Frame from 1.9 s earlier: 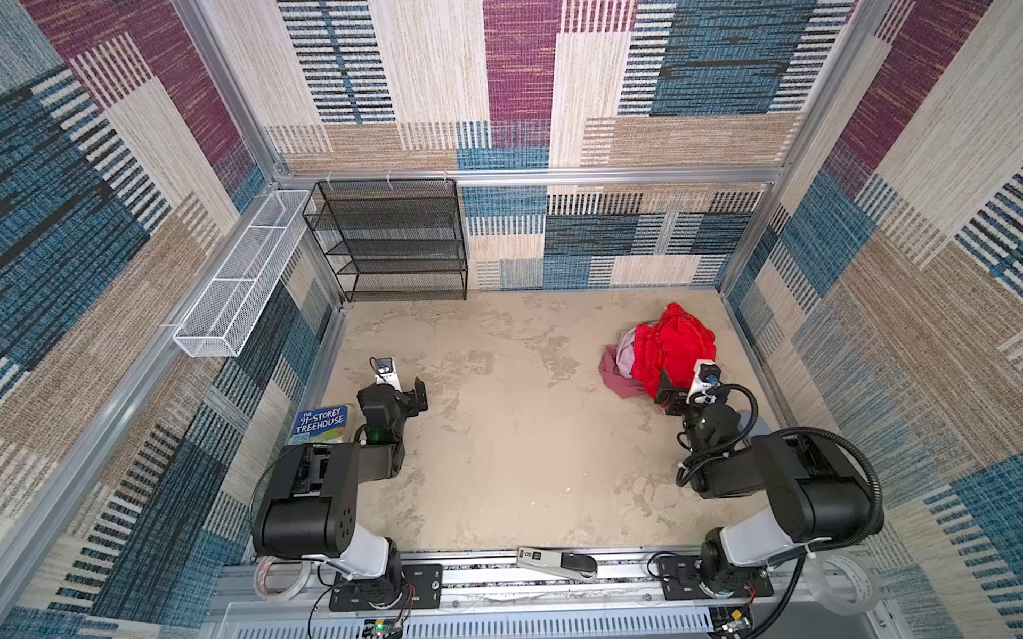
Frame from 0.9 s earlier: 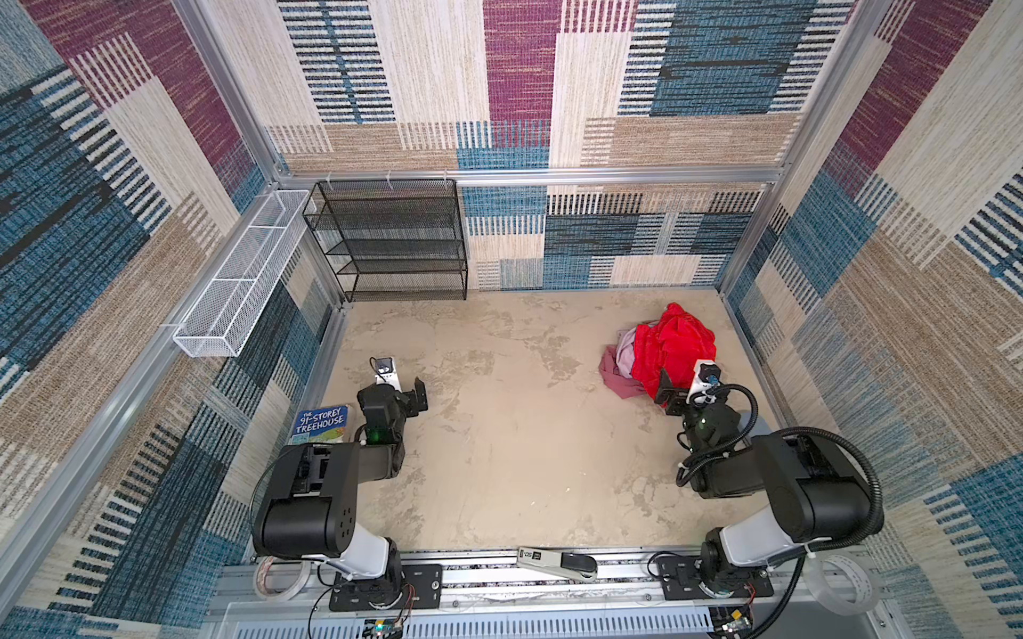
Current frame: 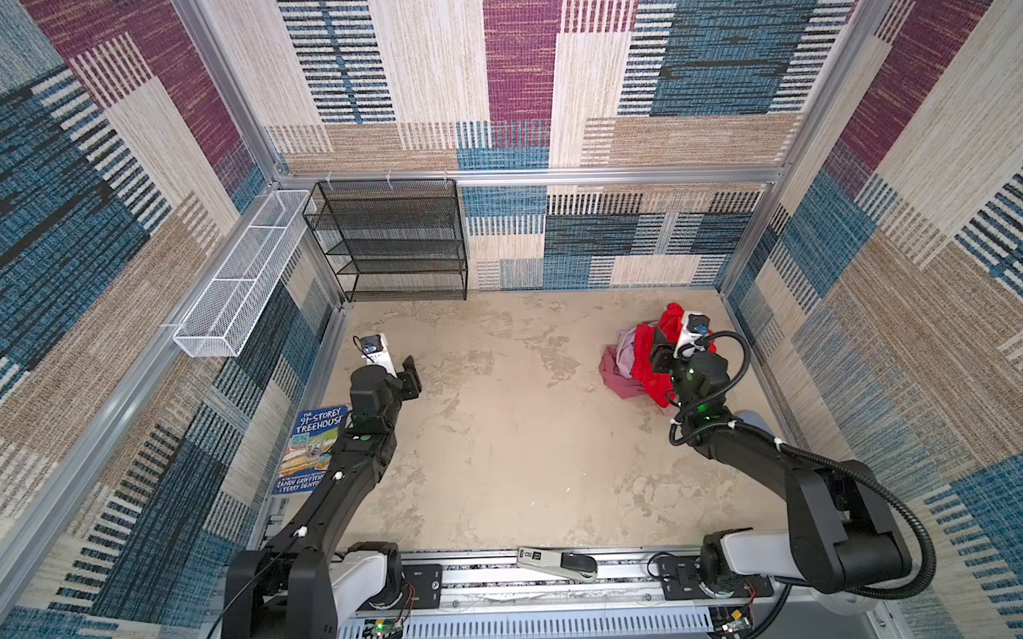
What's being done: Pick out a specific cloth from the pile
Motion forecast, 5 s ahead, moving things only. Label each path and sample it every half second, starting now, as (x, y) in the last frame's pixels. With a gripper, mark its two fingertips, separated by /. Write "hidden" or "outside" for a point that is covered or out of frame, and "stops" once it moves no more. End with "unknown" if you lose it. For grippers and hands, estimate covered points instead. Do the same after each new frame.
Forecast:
dusty pink cloth: (628, 367) (628, 367) hidden hidden hidden hidden (631, 358) (634, 356) (635, 351) (636, 344) (637, 335)
robot's left gripper: (383, 363)/(411, 358) (420, 377)/(447, 373) (421, 382)/(448, 379) (421, 387)/(447, 383) (421, 388)/(447, 384) (422, 383)/(448, 379) (424, 380)/(450, 375) stops
robot's right gripper: (658, 329)/(685, 330) (606, 355)/(621, 353) (597, 370)/(608, 368) (599, 369)/(612, 368) (605, 371)/(606, 370) (606, 355)/(608, 355) (618, 334)/(619, 334) (624, 325)/(626, 325) (628, 316)/(629, 316) (631, 305)/(632, 305) (636, 290)/(637, 290)

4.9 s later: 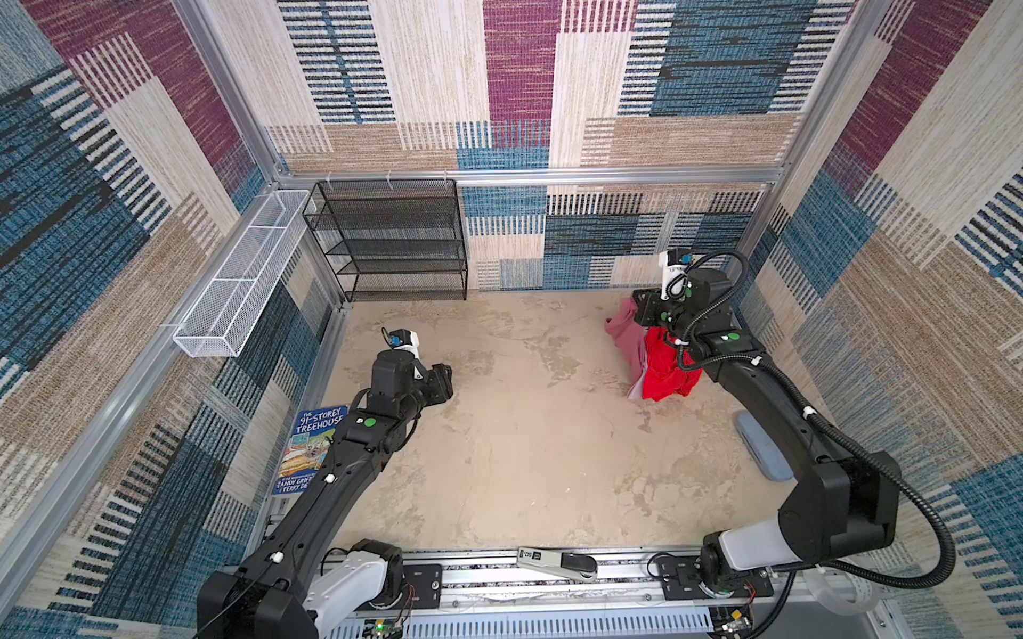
dusty pink cloth: (636, 337) (638, 331) (631, 326) (632, 316) (628, 306) (574, 314) (534, 324) (505, 351) (483, 380) (471, 399) (470, 403)
bright red cloth: (675, 359) (689, 377) (695, 385) stops
pale lilac cloth: (651, 363) (651, 356) (657, 356) (670, 365) (678, 371) stops
robot's left gripper: (425, 375)/(450, 369) (426, 377)/(451, 371) (426, 377)/(451, 371) (424, 369)/(449, 363) (412, 371)/(438, 365) (397, 373)/(426, 367) (383, 379)/(413, 372) (377, 384)/(408, 377) (375, 388)/(406, 381) (370, 399)/(402, 393) (377, 400)/(407, 395)
robot's right gripper: (634, 293)/(635, 293) (642, 281)/(643, 281) (649, 261)/(651, 261) (654, 238)/(655, 238) (646, 192)/(647, 192) (591, 178)/(591, 178) (523, 212)/(524, 212) (473, 249)/(473, 249) (429, 286)/(430, 285) (403, 333)/(404, 333) (407, 357)/(416, 351)

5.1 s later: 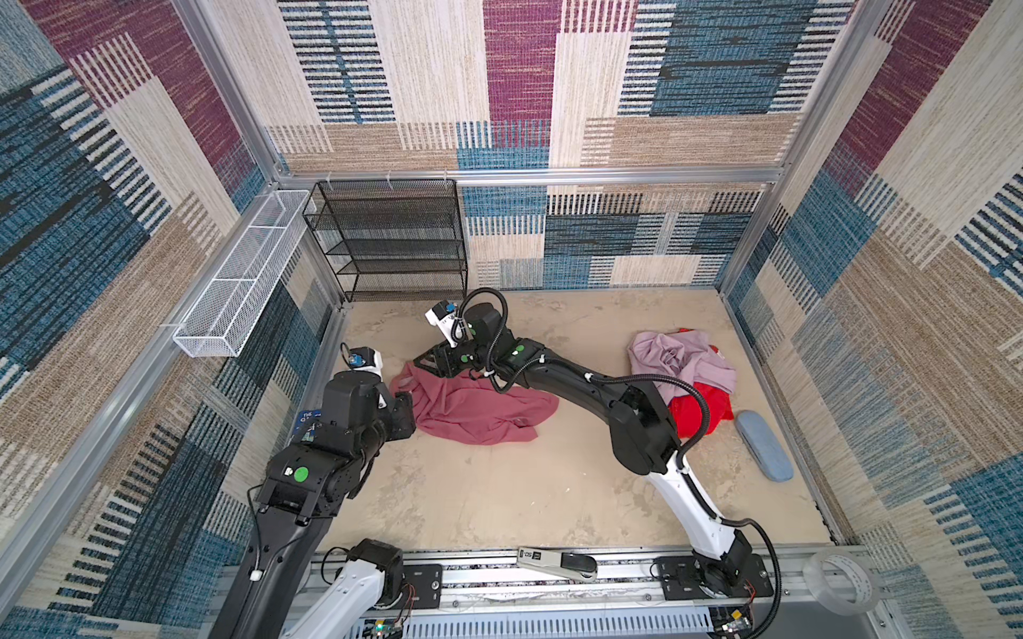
robot's left gripper: (380, 403)/(411, 398) (427, 400)/(453, 398) (501, 393)/(526, 397) (536, 386)/(555, 390) (543, 389)/(562, 394) (546, 397)/(561, 402) (549, 401)/(559, 404) (551, 402)/(552, 402) (552, 377)/(554, 377) (521, 345)/(522, 345) (451, 337)/(453, 336)
robot's right gripper: (415, 362)/(425, 356) (486, 356)/(497, 350) (572, 356)/(585, 352) (616, 371)/(630, 369) (622, 378)/(635, 378) (623, 382)/(636, 382) (622, 383)/(635, 383) (624, 383)/(637, 382) (624, 378)/(637, 377) stops

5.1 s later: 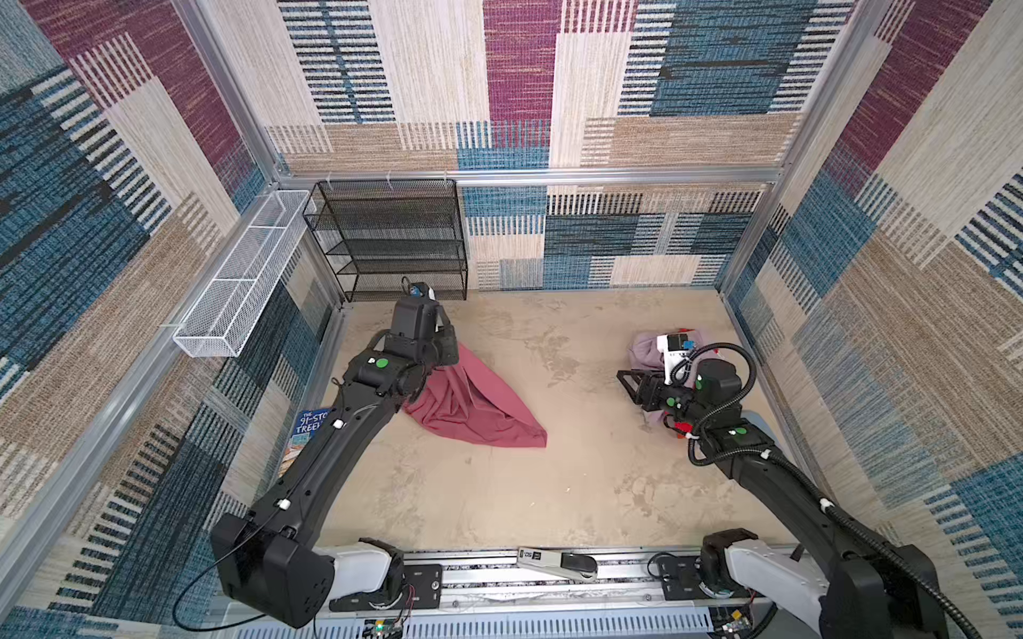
dusty pink cloth: (470, 403) (460, 403) (460, 404) (460, 404) (460, 404) (460, 404) (458, 403) (447, 398) (432, 394) stops
robot's left gripper: (441, 337)/(442, 337) (411, 341)/(412, 340) (408, 362)/(412, 361) (425, 360)/(455, 357) (505, 399)/(540, 409) (515, 420)/(543, 429) (515, 426)/(516, 426) (495, 393)/(496, 393) (434, 363)/(436, 363) (400, 368)/(401, 368) (388, 368)/(410, 359)

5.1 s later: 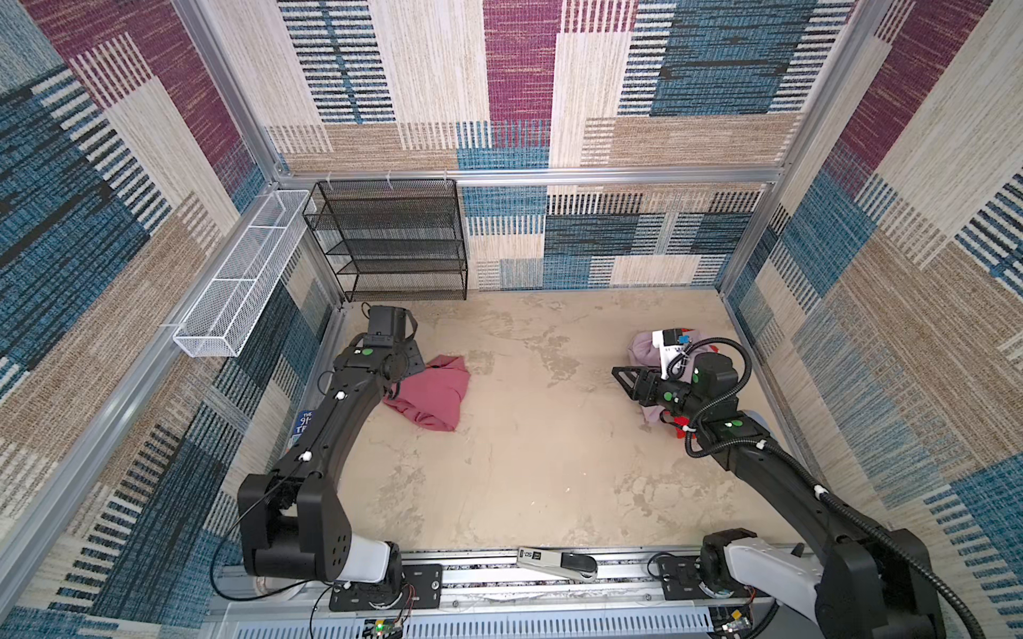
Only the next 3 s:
dusty pink cloth: (428, 393) (424, 389) (411, 380) (404, 375) stops
robot's left gripper: (394, 366)/(415, 359) (435, 393)/(447, 390) (411, 374)/(422, 369) (395, 377)/(434, 365) (376, 412)/(418, 406) (383, 395)/(423, 392) (382, 385)/(422, 382)
robot's right gripper: (613, 370)/(624, 370) (610, 369)/(620, 370) (609, 362)/(620, 363) (630, 347)/(662, 349) (658, 376)/(698, 378) stops

